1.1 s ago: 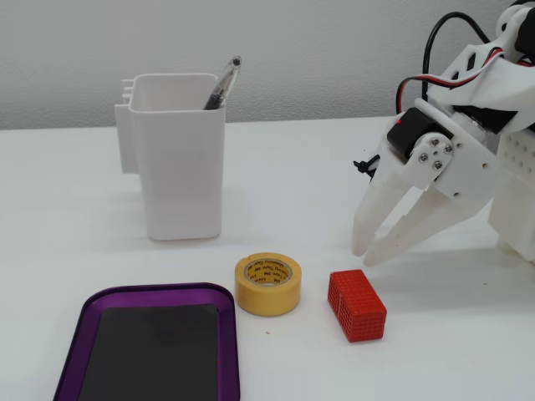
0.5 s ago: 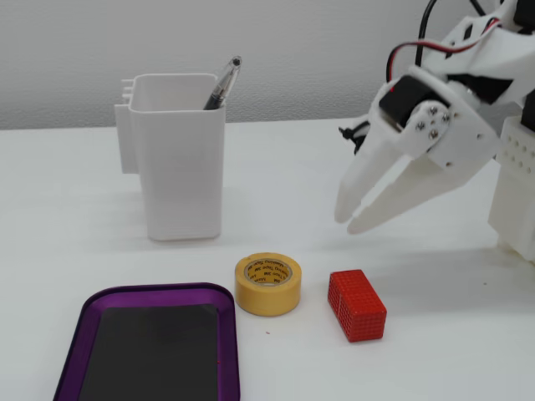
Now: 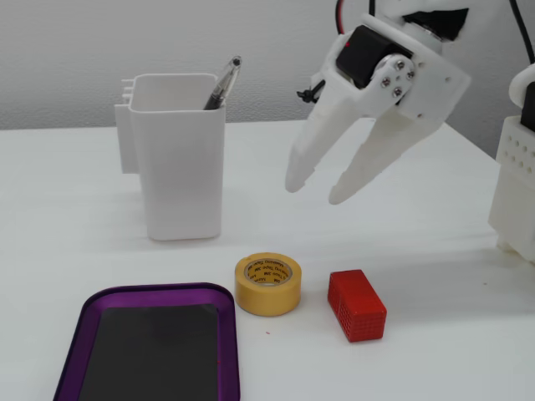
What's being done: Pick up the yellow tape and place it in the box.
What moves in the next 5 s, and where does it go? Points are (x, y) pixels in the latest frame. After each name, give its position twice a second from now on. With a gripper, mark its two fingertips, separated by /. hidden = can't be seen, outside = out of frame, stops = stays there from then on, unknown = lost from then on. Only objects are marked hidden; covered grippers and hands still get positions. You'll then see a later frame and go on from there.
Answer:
yellow tape roll: (267, 284) (267, 284) (270, 281) (256, 264) (182, 230) (171, 319) (162, 332) (155, 343) stops
gripper: (333, 167)/(321, 152) (299, 218)/(288, 203) (307, 238)/(294, 224) (292, 235)/(291, 234) (222, 222)/(221, 221) (223, 287)/(222, 286) (215, 250)/(204, 231) (283, 71)/(268, 57) (333, 161)/(323, 145) (353, 207)/(345, 191) (385, 222)/(381, 215)

